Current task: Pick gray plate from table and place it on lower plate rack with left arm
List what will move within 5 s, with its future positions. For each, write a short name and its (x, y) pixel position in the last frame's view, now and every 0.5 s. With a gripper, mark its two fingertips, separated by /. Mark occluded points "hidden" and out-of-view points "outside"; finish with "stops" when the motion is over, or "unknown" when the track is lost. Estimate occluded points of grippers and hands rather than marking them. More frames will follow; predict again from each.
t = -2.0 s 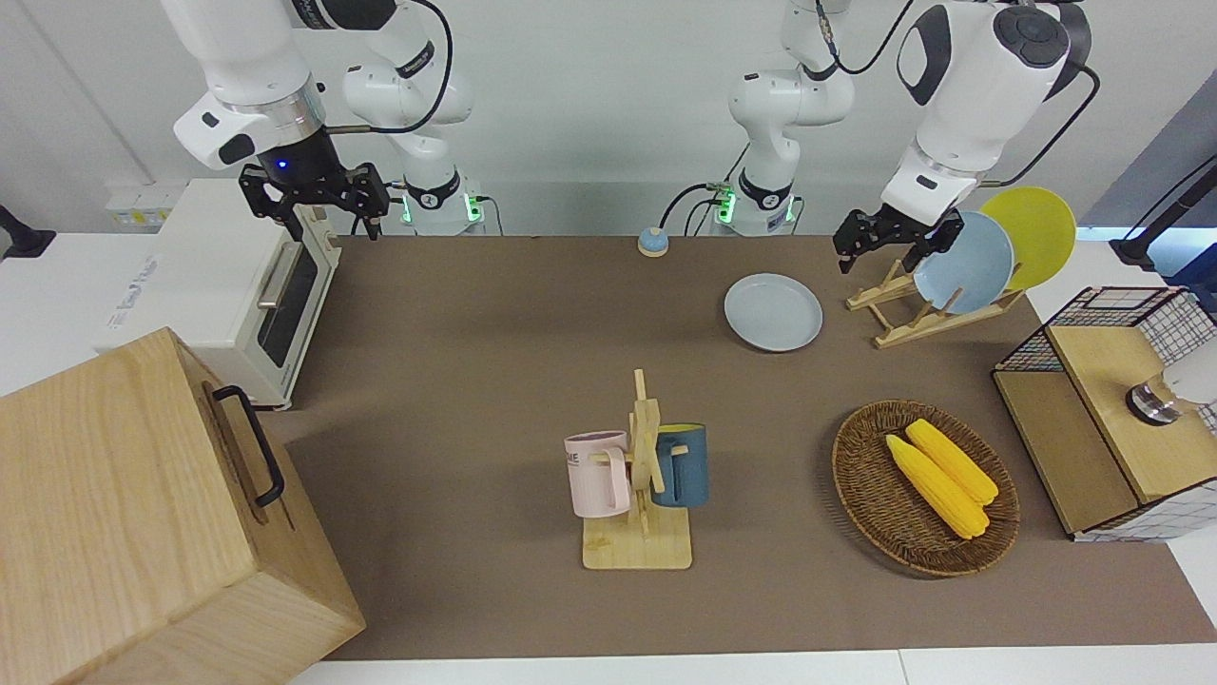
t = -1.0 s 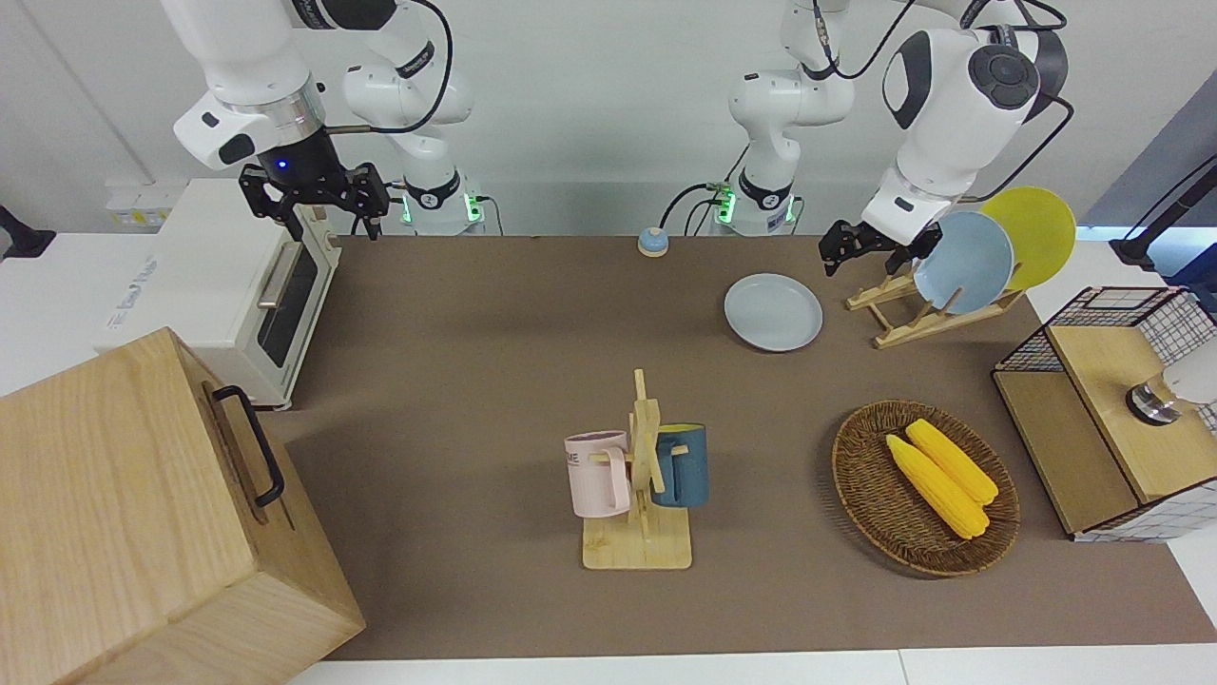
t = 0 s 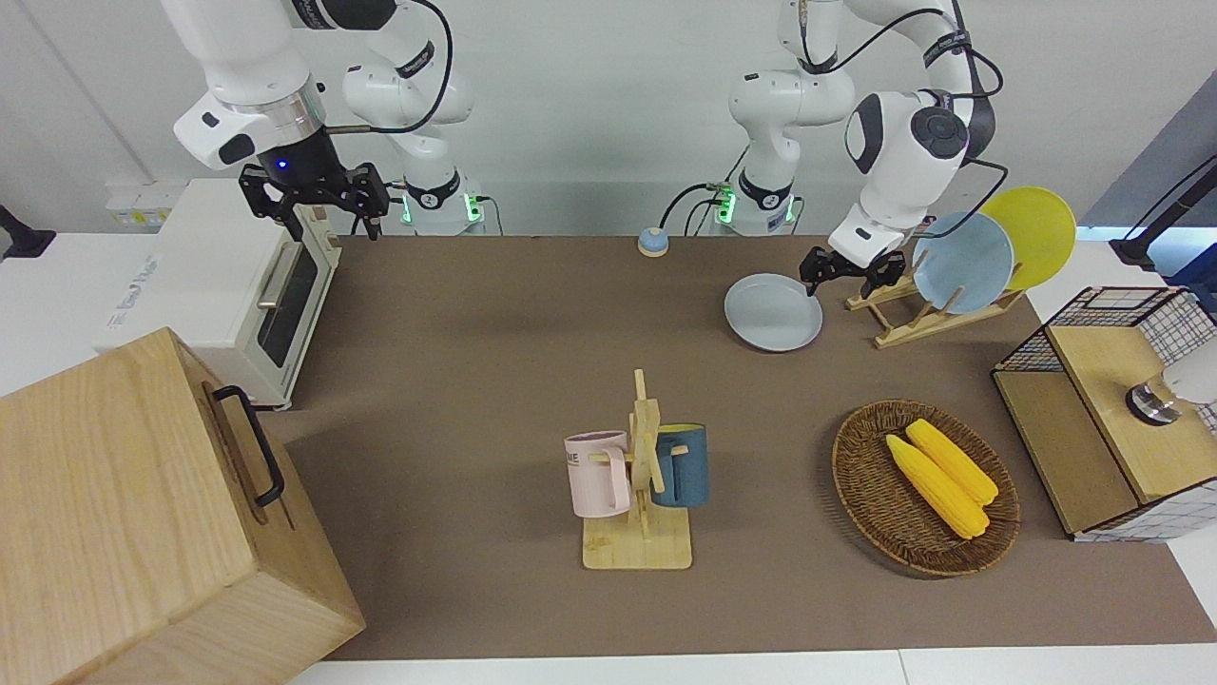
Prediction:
robot's left gripper: (811, 292)/(861, 294) (801, 292)/(849, 293) (798, 296)/(845, 297) (794, 301)/(841, 303) (788, 316)/(833, 317) (787, 319)/(830, 321) (806, 323)/(814, 323) (808, 322)/(810, 322) (813, 317)/(814, 317) (823, 303)/(824, 303) (831, 286)/(832, 286)

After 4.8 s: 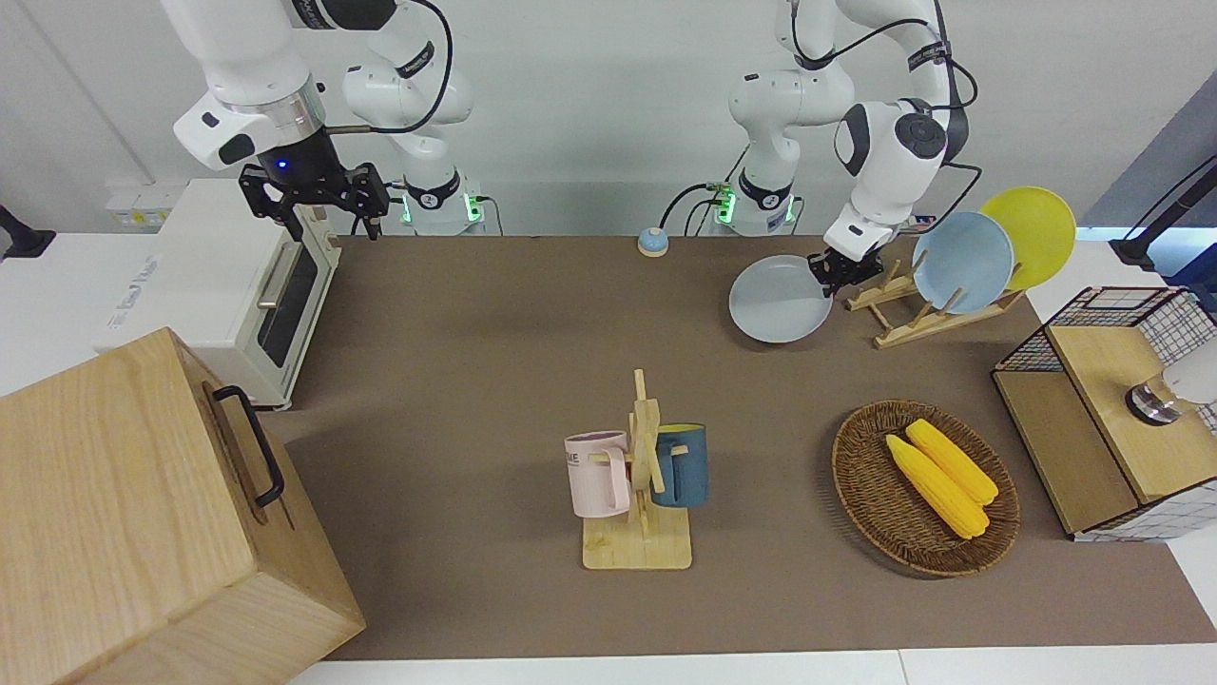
gray plate: (782, 299) (791, 278) (813, 256) (835, 244) (863, 236) (895, 231) (908, 239) (910, 248) (908, 256) (901, 267) (898, 277)
robot's left gripper: (828, 293)/(829, 293) (840, 271)/(841, 271) (863, 244)/(864, 244) (889, 223)/(890, 222) (904, 198)/(905, 198) (939, 185)/(940, 185) (951, 190)/(952, 189) (951, 207)/(952, 206) (943, 215)/(944, 215) (933, 228)/(934, 228) (929, 241)/(930, 240)

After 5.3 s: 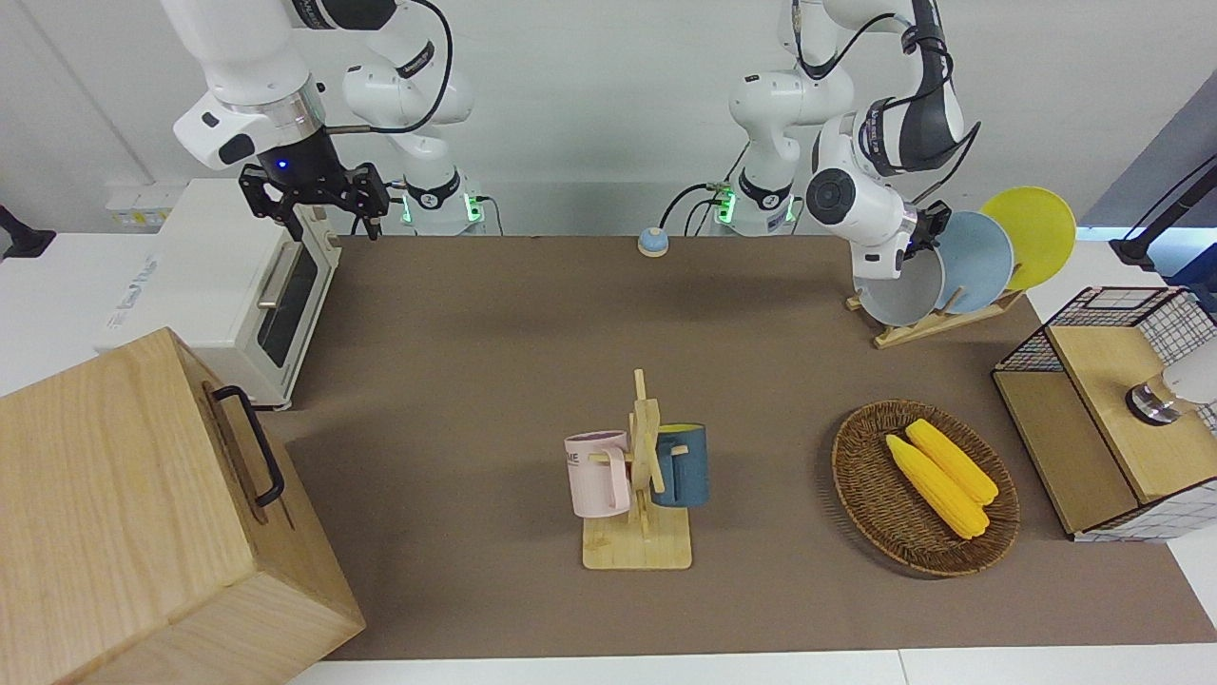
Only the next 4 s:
robot's left gripper: (933, 243)/(934, 242) (934, 244)/(935, 243) (937, 247)/(939, 245) (922, 264)/(957, 234) (923, 268)/(967, 229) (880, 256)/(927, 220) (829, 250)/(879, 229) (806, 259)/(861, 254) (815, 258)/(871, 256)

